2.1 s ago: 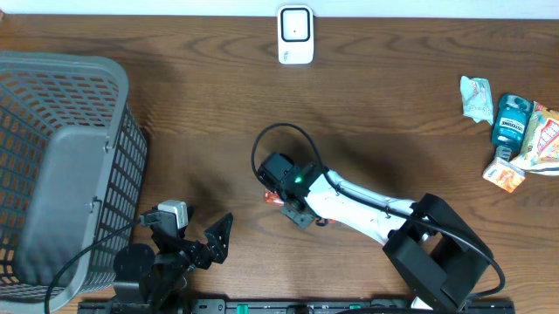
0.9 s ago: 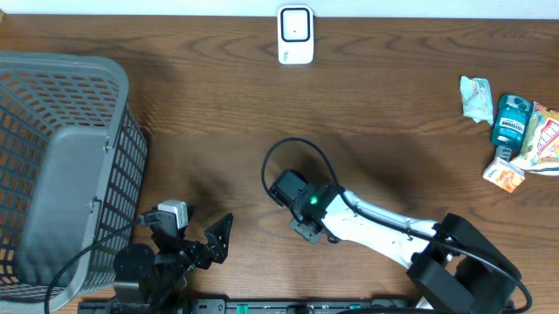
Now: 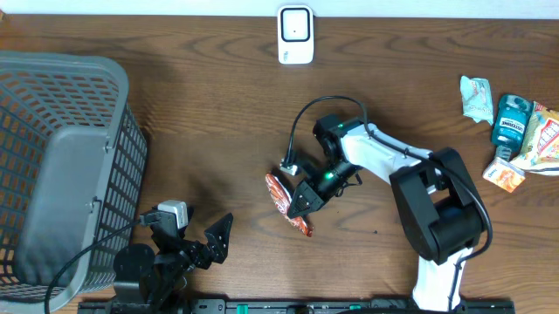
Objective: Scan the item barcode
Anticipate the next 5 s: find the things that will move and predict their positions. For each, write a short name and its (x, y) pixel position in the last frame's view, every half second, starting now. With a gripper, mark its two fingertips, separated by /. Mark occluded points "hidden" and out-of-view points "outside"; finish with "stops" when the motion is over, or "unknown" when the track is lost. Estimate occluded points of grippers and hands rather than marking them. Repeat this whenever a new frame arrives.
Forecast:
red candy bar: (288, 205) (300, 192) (314, 181) (314, 181) (316, 182) (319, 185) (304, 172) (298, 89) (296, 46) (298, 44) (366, 87)
robot's right gripper: (290, 216)/(290, 216) (302, 206)/(302, 206) (318, 173)/(336, 173) (296, 181)/(330, 162) (306, 186)/(326, 176) (323, 189)/(323, 189) (300, 173)/(300, 173) (296, 88)/(296, 88) (296, 44)/(296, 44) (298, 45)/(298, 45) (373, 88)/(373, 88)

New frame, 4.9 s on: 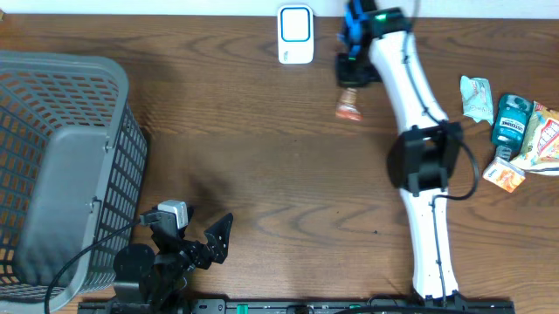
red candy bar: (351, 84) (462, 107) (484, 115) stops
light teal wipes packet: (477, 99) (477, 99) (505, 102) stops
blue Listerine mouthwash bottle: (510, 126) hidden hidden (544, 134) stops
yellow snack bag: (542, 140) (542, 140) (553, 162) (554, 167) stops
robot's left gripper: (193, 208)/(230, 216) (193, 208)/(230, 216) (193, 208)/(230, 216) (193, 208)/(230, 216) (193, 209)/(230, 216) (195, 222)/(231, 226) (196, 228)/(231, 232) stops
robot's right gripper: (352, 86)/(352, 86) (463, 108)/(466, 108) (518, 93)/outside outside outside outside (520, 204)/outside (465, 178)/(529, 183) (422, 168)/(472, 167) (410, 176)/(456, 179) (411, 176)/(456, 179)

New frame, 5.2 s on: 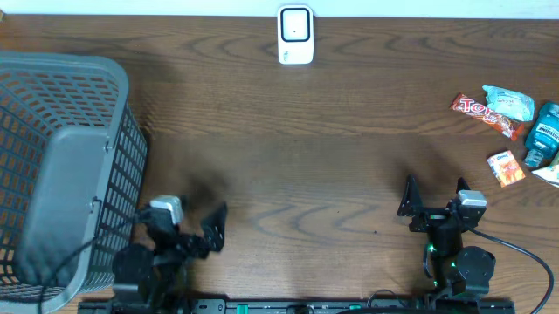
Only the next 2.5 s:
robot's left gripper: (185, 199)/(224, 206) (154, 179)/(198, 178) stops

